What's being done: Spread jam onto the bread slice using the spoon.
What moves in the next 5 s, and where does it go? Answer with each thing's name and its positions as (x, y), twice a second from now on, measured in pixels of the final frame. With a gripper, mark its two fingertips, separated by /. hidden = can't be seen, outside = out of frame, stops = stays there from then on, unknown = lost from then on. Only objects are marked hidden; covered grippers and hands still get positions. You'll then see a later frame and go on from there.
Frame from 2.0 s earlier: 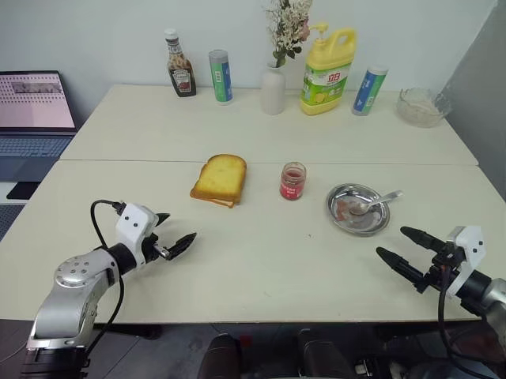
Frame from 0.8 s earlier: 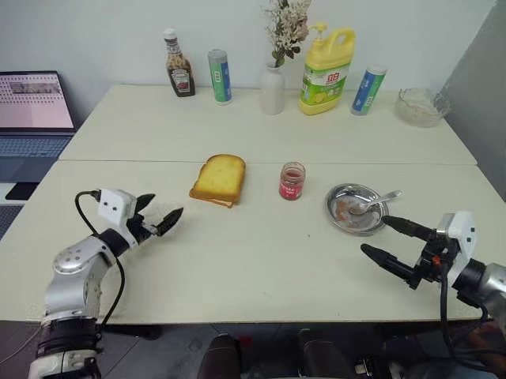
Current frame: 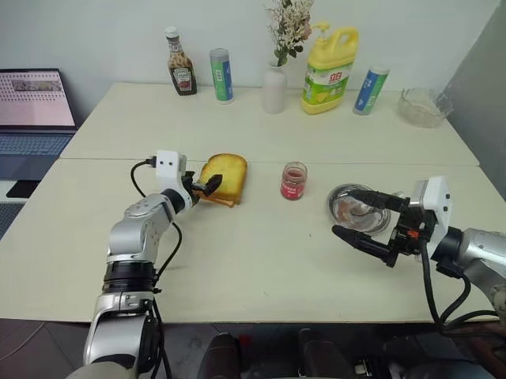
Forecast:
golden toasted bread slice: (220, 178) (225, 177) (232, 174) (245, 213) (258, 254) stops
left gripper: (207, 190)/(222, 175) (210, 187)/(220, 177) (212, 182)/(215, 177) (223, 217)/(227, 213) (235, 256)/(239, 252) (250, 231)/(255, 246) (266, 207)/(272, 240) (280, 189)/(286, 236) (285, 192)/(292, 239) (285, 198)/(290, 244) (280, 199)/(285, 244)
right gripper: (348, 193)/(332, 228) (343, 196)/(330, 234) (340, 200)/(328, 239) (344, 212)/(332, 252) (346, 227)/(337, 268) (365, 217)/(361, 249) (384, 208)/(384, 230) (400, 198)/(405, 213) (391, 188)/(396, 201) (380, 182)/(388, 197) (379, 181)/(380, 190)

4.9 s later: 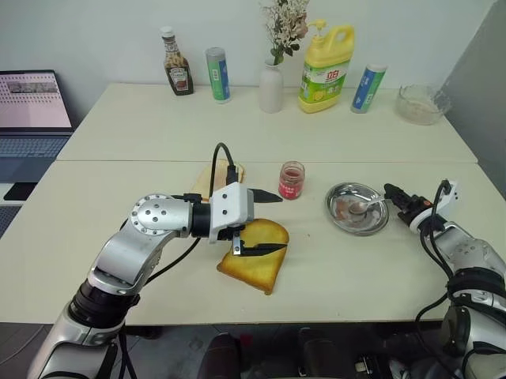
metal spoon: (372, 202) (350, 183) (329, 163) (308, 147) (305, 139) (304, 145) (299, 159) (295, 171) (297, 169) (298, 168) (299, 164)
left gripper: (283, 200)/(288, 246) (266, 197)/(276, 238) (250, 194)/(264, 230) (238, 191)/(255, 223) (239, 183)/(257, 217) stops
right gripper: (384, 186)/(385, 195) (357, 162)/(358, 170) (329, 138)/(332, 145) (302, 119)/(306, 126) (297, 110)/(300, 116) (296, 118)/(300, 124) (289, 133)/(290, 139) (284, 149)/(281, 154) (288, 146)/(289, 151) (296, 145)/(298, 151) (300, 140)/(302, 146)

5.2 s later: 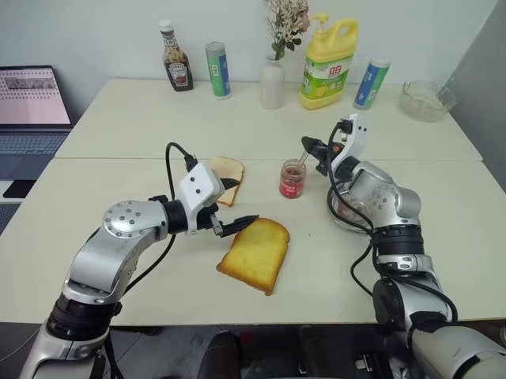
metal spoon: (300, 163) (301, 160) (302, 157) (303, 158) (306, 155) (300, 161) (279, 190) (259, 218) (257, 226) (261, 222) (262, 221)
left gripper: (240, 182)/(259, 216) (240, 183)/(259, 216) (241, 184)/(259, 217) (241, 184)/(260, 217) (242, 184)/(260, 217) (236, 191)/(255, 225) (225, 212)/(242, 249) (213, 233)/(229, 272) (212, 234)/(227, 274) (214, 233)/(228, 274) (217, 233)/(227, 275)
right gripper: (302, 138)/(304, 144) (306, 136)/(308, 142) (310, 130)/(312, 138) (313, 131)/(315, 139) (320, 127)/(323, 136) (313, 132)/(315, 140) (285, 156)/(287, 163) (257, 181)/(259, 186) (250, 194)/(252, 199) (254, 190)/(254, 196) (259, 187)/(259, 193)

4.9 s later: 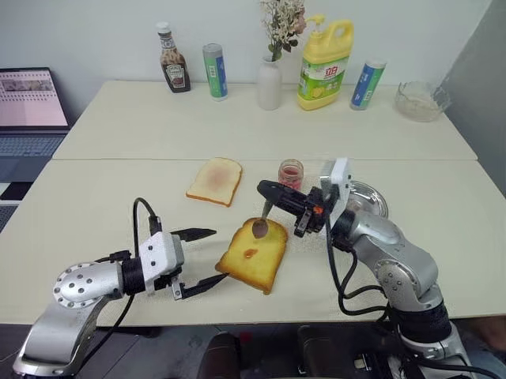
metal spoon: (263, 218) (257, 235) (255, 243) (266, 236) (275, 226) (277, 233) (271, 229) (331, 201) (369, 199) stops
left gripper: (217, 231)/(229, 273) (213, 238)/(219, 281) (213, 243)/(216, 288) (214, 241)/(217, 286) (212, 243)/(215, 288) (212, 242)/(215, 287) (215, 240)/(218, 284) (248, 203)/(257, 246) (291, 202)/(297, 246) (298, 204)/(304, 246) (299, 201)/(305, 244)
right gripper: (259, 184)/(258, 189) (261, 199)/(264, 207) (263, 208)/(265, 215) (278, 205)/(281, 213) (287, 196)/(290, 204) (292, 207)/(296, 215) (285, 200)/(289, 208) (353, 173)/(357, 183) (389, 178)/(391, 188) (390, 178)/(392, 188) (397, 178)/(385, 187)

